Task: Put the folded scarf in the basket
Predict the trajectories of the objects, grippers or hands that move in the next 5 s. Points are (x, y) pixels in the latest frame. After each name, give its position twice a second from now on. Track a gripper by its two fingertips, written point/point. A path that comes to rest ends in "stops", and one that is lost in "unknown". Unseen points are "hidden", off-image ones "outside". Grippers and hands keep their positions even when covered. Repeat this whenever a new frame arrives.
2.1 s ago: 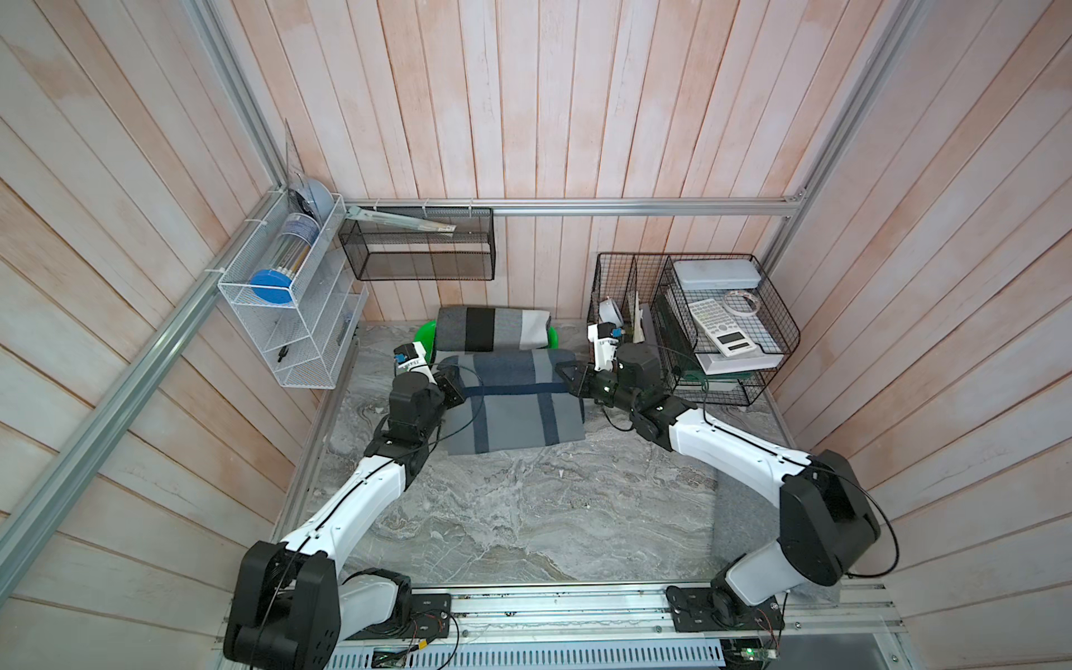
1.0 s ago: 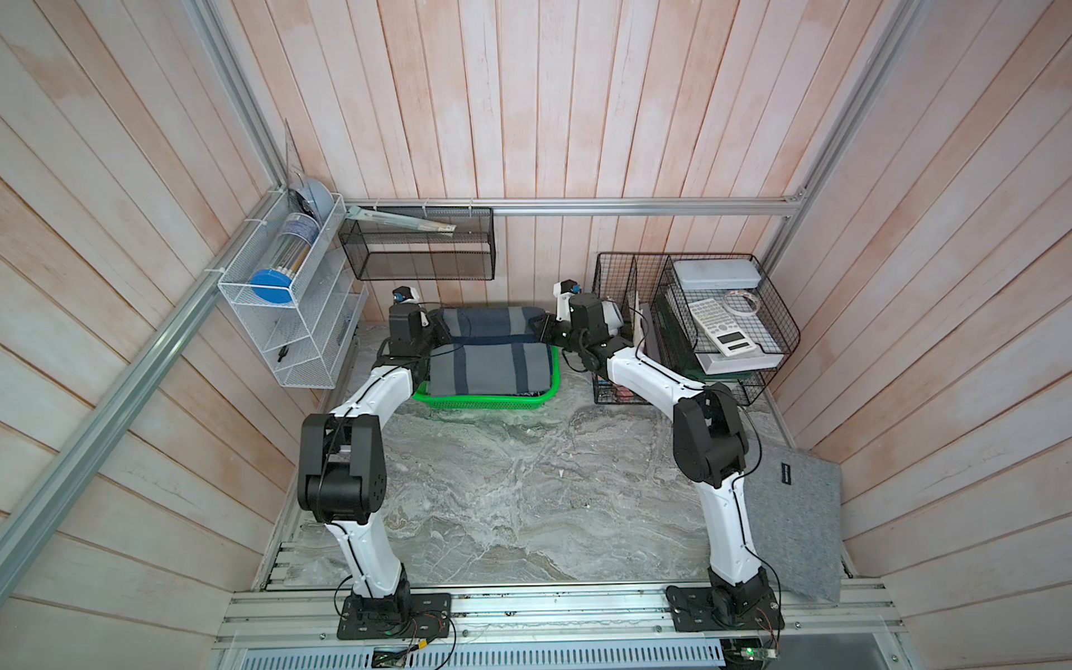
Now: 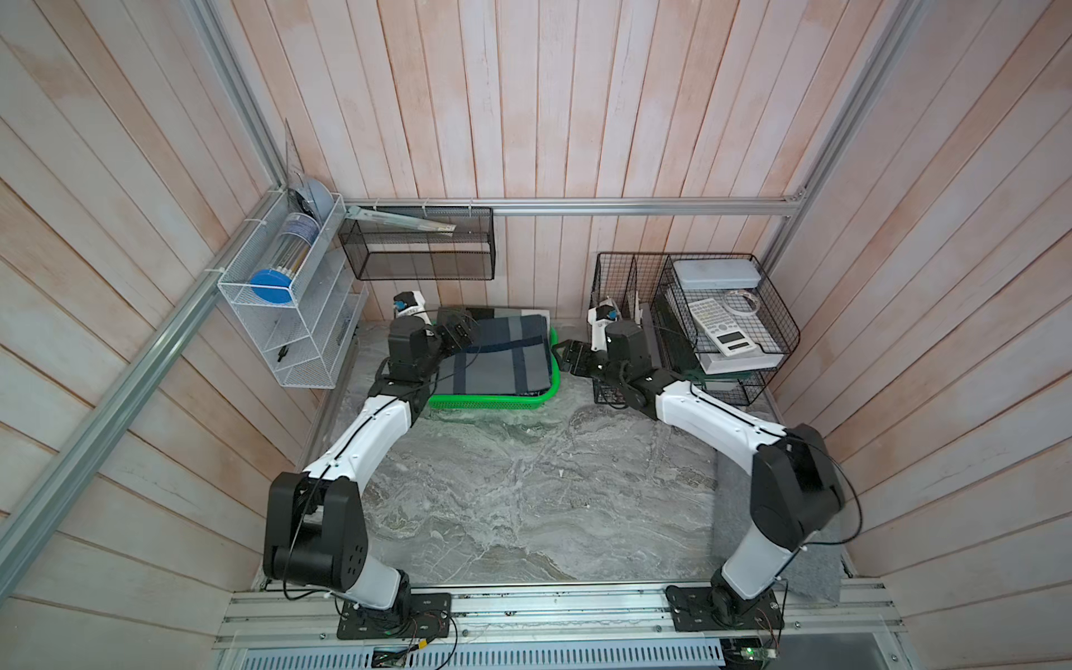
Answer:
plain grey folded scarf with black label: (777, 518) (777, 518) (777, 518) (777, 518) (777, 518) (678, 492) (571, 469) (566, 472) (543, 487) stops
robot's left gripper: (441, 330)/(472, 316) (556, 423)/(588, 419) (662, 467)/(693, 468) (707, 489)/(736, 491) (730, 503)/(731, 503) (636, 469)/(638, 469) (514, 448)/(545, 439) (497, 476)/(527, 459) (457, 489)/(488, 464) (445, 493)/(479, 464) (448, 491)/(479, 463)
robot's right gripper: (554, 349)/(580, 354) (649, 410)/(678, 422) (703, 438)/(729, 458) (715, 446)/(740, 468) (716, 448)/(739, 469) (694, 442)/(720, 461) (651, 450)/(679, 465) (614, 466)/(636, 474) (557, 525)/(577, 522) (603, 442)/(632, 447) (574, 445)/(594, 445)

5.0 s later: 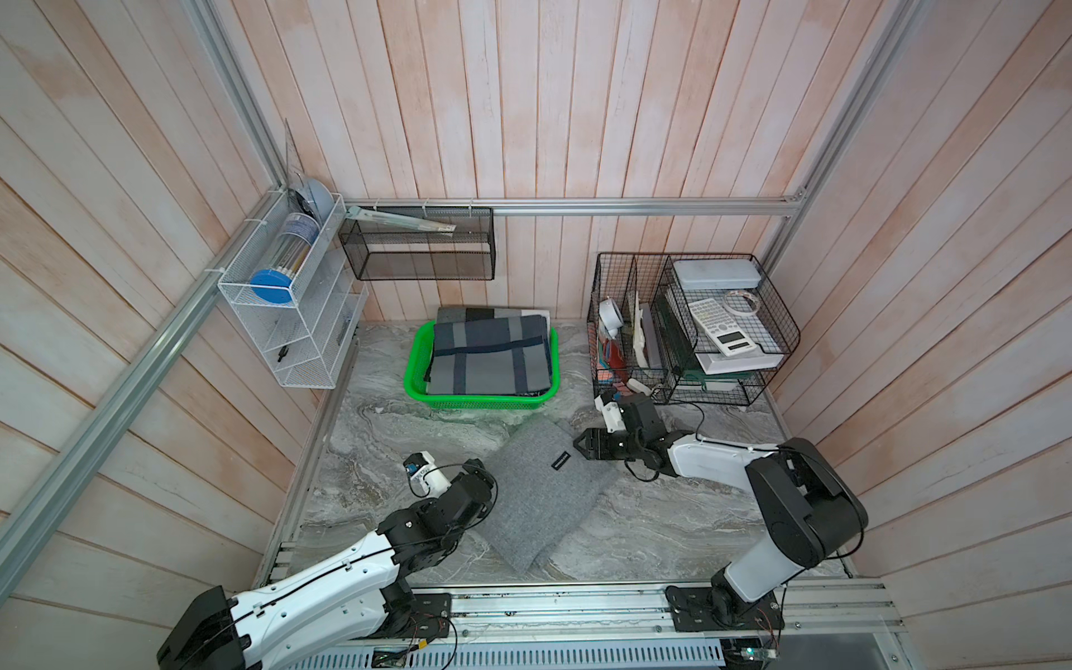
plain grey folded scarf with black label: (539, 491) (549, 498) (558, 508) (558, 508) (561, 508) (553, 486) (523, 417) (493, 356) (484, 346) stops
robot's left gripper: (448, 491)/(479, 463) (450, 492)/(483, 465) (463, 501)/(497, 476) (481, 511)/(511, 484) (500, 503)/(519, 485) (507, 480)/(509, 479) (469, 390)/(472, 388) (443, 328)/(446, 327) (439, 326)/(445, 323) (404, 331)/(439, 313) (397, 402)/(440, 394)
robot's right gripper: (574, 445)/(594, 445) (612, 487)/(614, 487) (621, 473)/(644, 482) (601, 468)/(625, 474) (586, 482)/(609, 486) (591, 483)/(594, 483) (564, 400)/(567, 400) (532, 338)/(535, 339) (521, 334)/(530, 337) (538, 336)/(565, 342) (638, 410)/(678, 410)

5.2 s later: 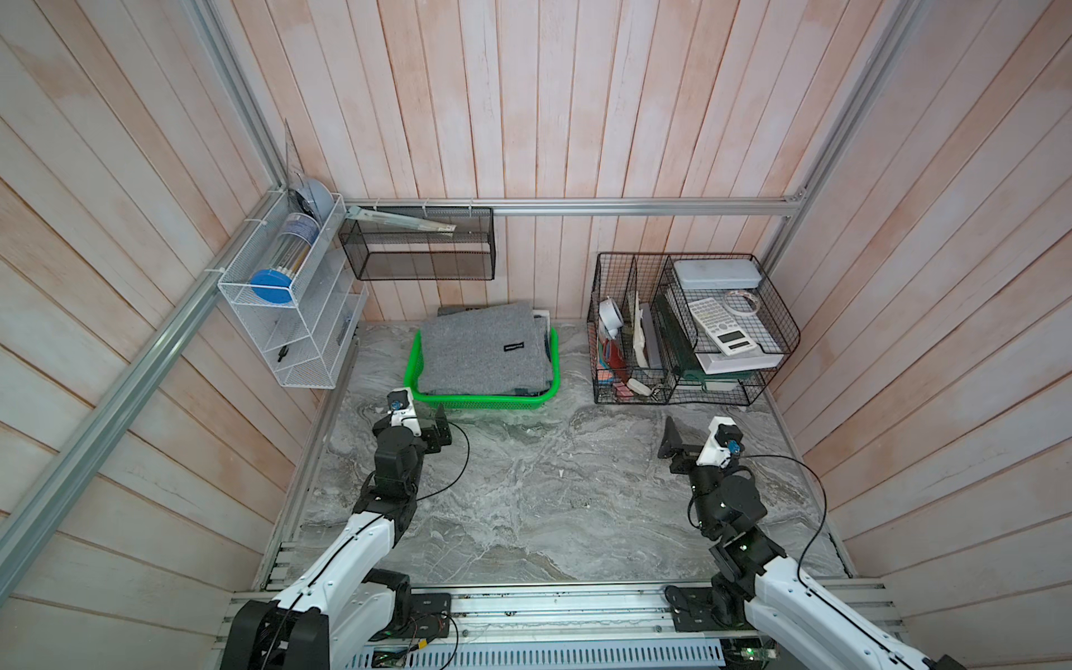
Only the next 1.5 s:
robot's right gripper: (670, 418)/(716, 422) (702, 425)/(749, 437) (691, 416)/(735, 423) (688, 402)/(731, 408)

